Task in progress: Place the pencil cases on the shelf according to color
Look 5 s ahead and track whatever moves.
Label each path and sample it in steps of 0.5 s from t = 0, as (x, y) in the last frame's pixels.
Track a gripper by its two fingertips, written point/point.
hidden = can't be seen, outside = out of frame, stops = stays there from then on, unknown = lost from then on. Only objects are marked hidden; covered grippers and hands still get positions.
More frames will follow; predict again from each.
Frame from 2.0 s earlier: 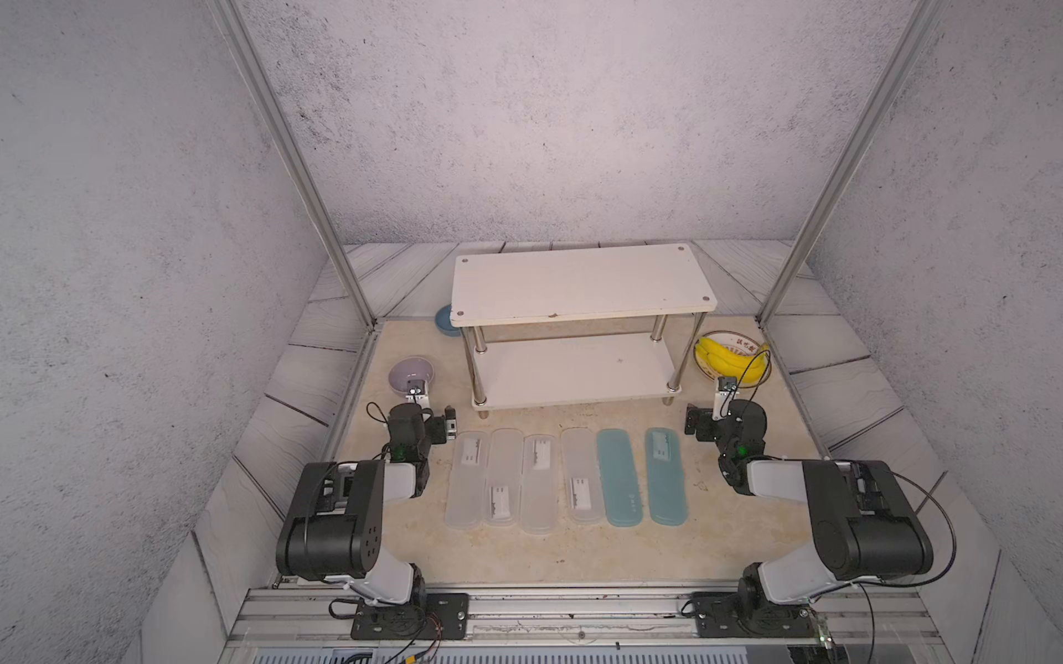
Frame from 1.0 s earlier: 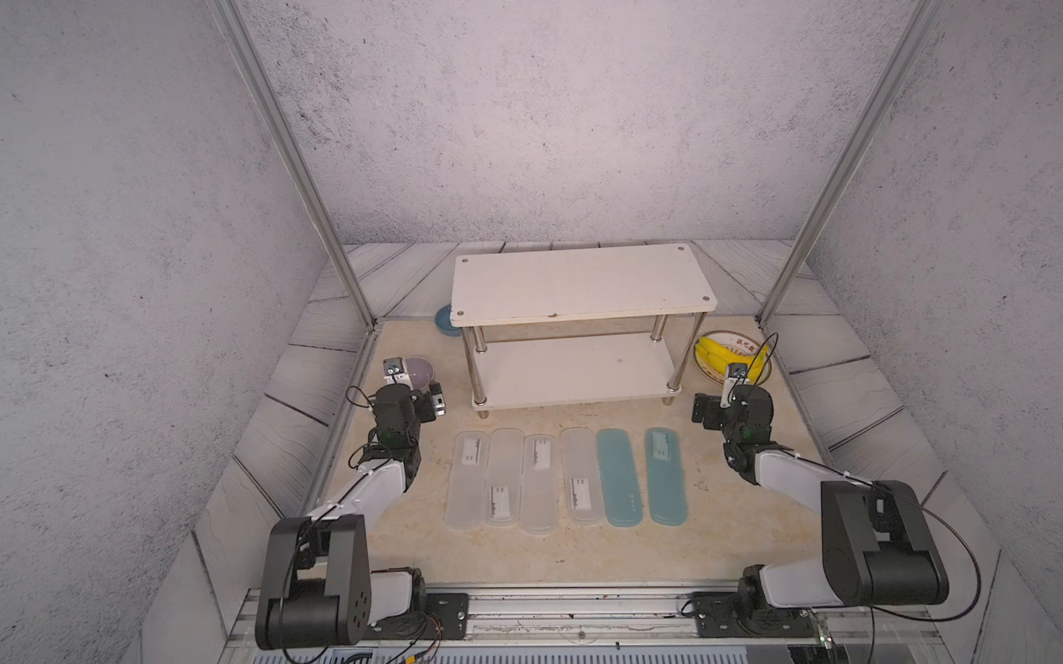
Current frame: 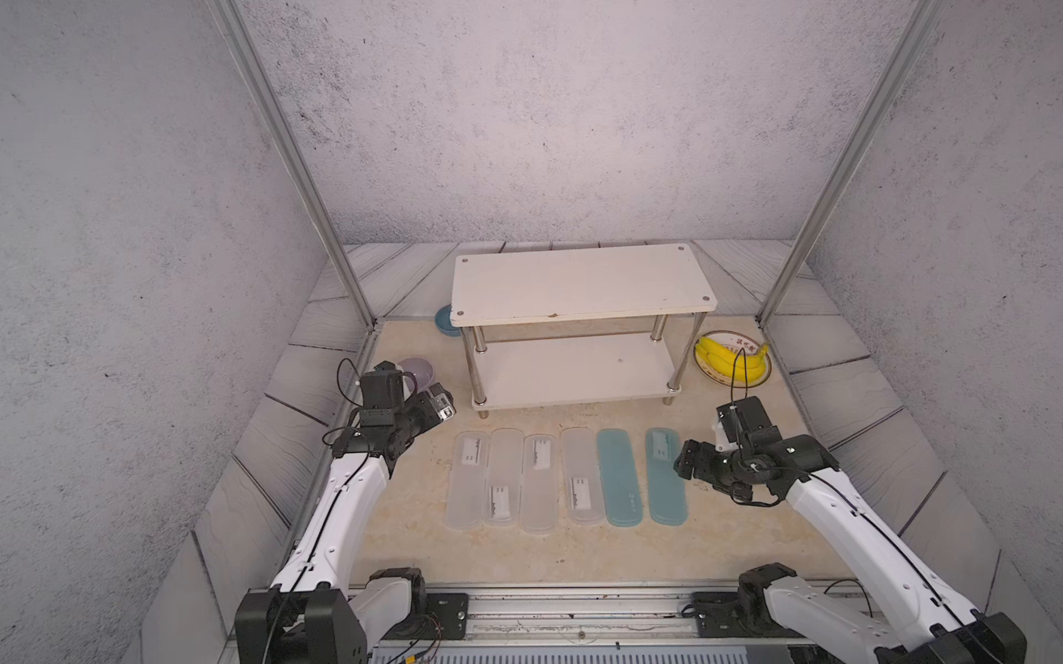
teal pencil case with label: (666, 476) (666, 476) (666, 476) (666, 476) (666, 476) (666, 476) (678, 444) (693, 387) (680, 303) (663, 252) (657, 247)
robot's left gripper: (414, 418)/(450, 396) (426, 416)/(461, 396) (431, 416)/(464, 395) (432, 416)/(465, 395) (433, 415)/(466, 395) (435, 415)/(467, 395) (434, 416)/(466, 396) (431, 410)/(465, 391) (428, 388)/(461, 369) (430, 389)/(463, 370) (433, 396)/(465, 376)
robot's right gripper: (675, 467)/(714, 483) (656, 497)/(694, 512) (644, 479)/(681, 487) (648, 500)/(688, 510) (649, 505)/(688, 513) (650, 506)/(686, 513) (662, 482)/(700, 489) (679, 443)/(719, 447) (658, 350)/(700, 347) (656, 290)/(694, 288) (640, 288)/(675, 286)

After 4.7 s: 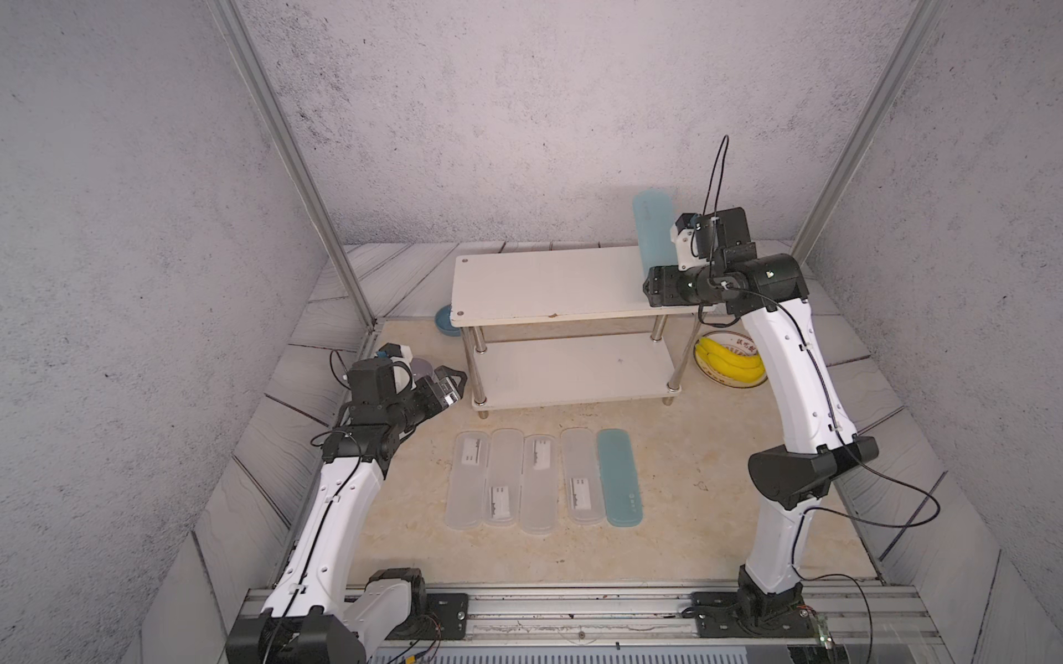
teal pencil case with label: (659, 242) (655, 249) (654, 260) (654, 272) stops
robot's right gripper: (644, 288)/(680, 286) (641, 288)/(677, 287) (650, 300)/(688, 299) (647, 291)/(687, 291) (654, 290)/(698, 290) (665, 293)/(706, 292) (685, 342)/(702, 341) (663, 316)/(680, 315) (657, 320)/(688, 320) (658, 427)/(696, 429) (618, 489)/(655, 491)

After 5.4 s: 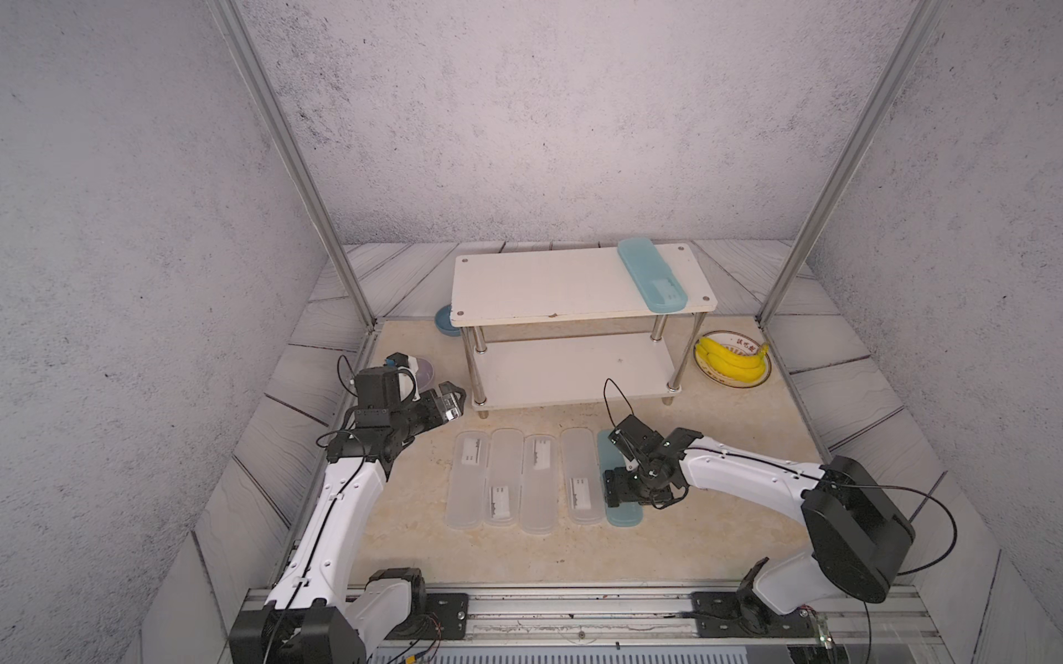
plain teal pencil case: (620, 476) (624, 475) (625, 473) (625, 473) (625, 473) (631, 460) (638, 408) (634, 324) (612, 268) (605, 244) (600, 239)
robot's left gripper: (428, 408)/(464, 393) (439, 428)/(473, 410) (442, 432)/(477, 415) (442, 432)/(477, 415) (442, 433)/(477, 416) (442, 433)/(477, 417) (436, 406)/(473, 390) (432, 388)/(469, 373) (434, 376)/(471, 363) (441, 382)/(476, 368) (441, 383)/(477, 369)
robot's right gripper: (606, 500)/(644, 498) (617, 500)/(655, 495) (620, 493)/(662, 484) (615, 505)/(654, 493) (619, 511)/(657, 500) (632, 510)/(664, 503) (637, 452)/(673, 445) (639, 388)/(677, 378) (599, 319)/(636, 311) (591, 289)/(626, 284) (586, 290)/(620, 286)

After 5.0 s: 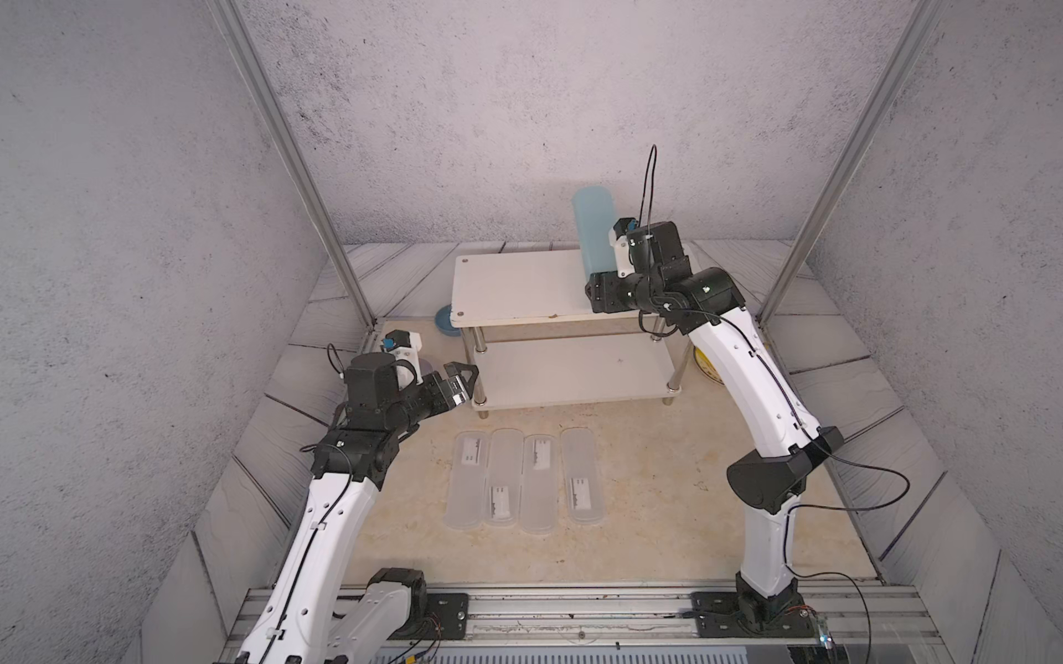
plain teal pencil case: (600, 239) (595, 257) (592, 278) stops
robot's left gripper: (442, 383)/(477, 369) (443, 384)/(478, 370) (444, 390)/(479, 375) (444, 390)/(479, 376) (440, 392)/(475, 378) (440, 394)/(476, 381) (441, 403)/(477, 390) (441, 404)/(477, 391) (439, 406)/(476, 394) (438, 420)/(474, 405) (433, 425)/(471, 410)
robot's right gripper: (586, 290)/(620, 286) (584, 295)/(621, 290) (584, 300)/(621, 295) (583, 303)/(627, 298) (611, 261)/(646, 255) (684, 273)/(706, 274) (672, 275)/(691, 277) (652, 279)/(668, 283) (653, 271)/(688, 280) (674, 359)/(710, 367) (608, 472)/(644, 475)

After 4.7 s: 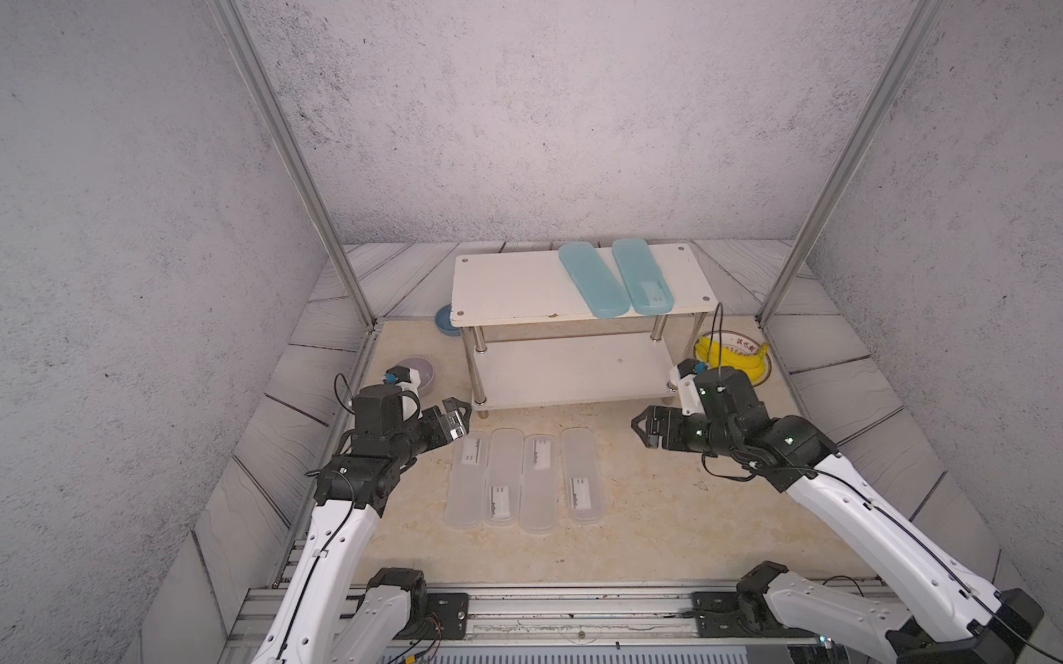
translucent white pencil case: (581, 475) (581, 475) (581, 475) (590, 475) (593, 475) (593, 475) (593, 475) (593, 475) (604, 468) (616, 425) (616, 385)
robot's right gripper: (634, 422)/(669, 427) (581, 496)/(620, 494) (565, 506)/(607, 496) (571, 507)/(613, 496) (597, 506)/(639, 496) (611, 501)/(652, 489) (589, 513)/(626, 498) (591, 523)/(627, 507) (602, 518)/(633, 506) (610, 467)/(643, 460) (607, 427)/(638, 423)

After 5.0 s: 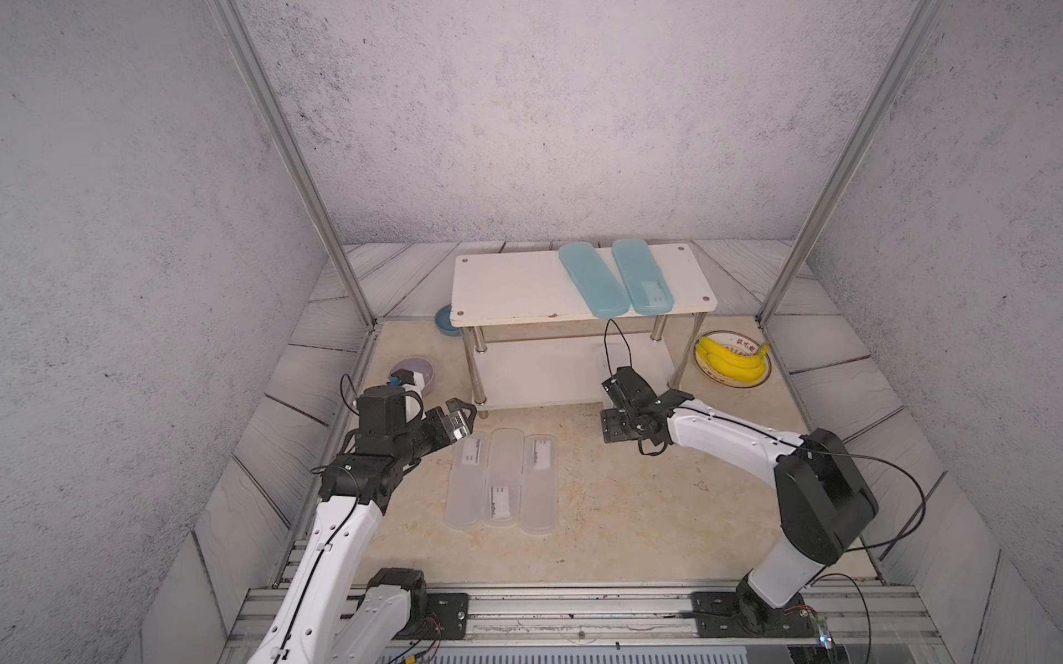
robot's right gripper: (607, 427)/(638, 423) (600, 411)/(630, 407) (599, 408)/(634, 402) (608, 419)/(643, 412) (627, 436)/(660, 429) (645, 453)/(667, 447) (642, 459)/(642, 459) (613, 423)/(614, 423) (608, 408)/(609, 408) (607, 430)/(624, 432) (604, 478)/(633, 478)

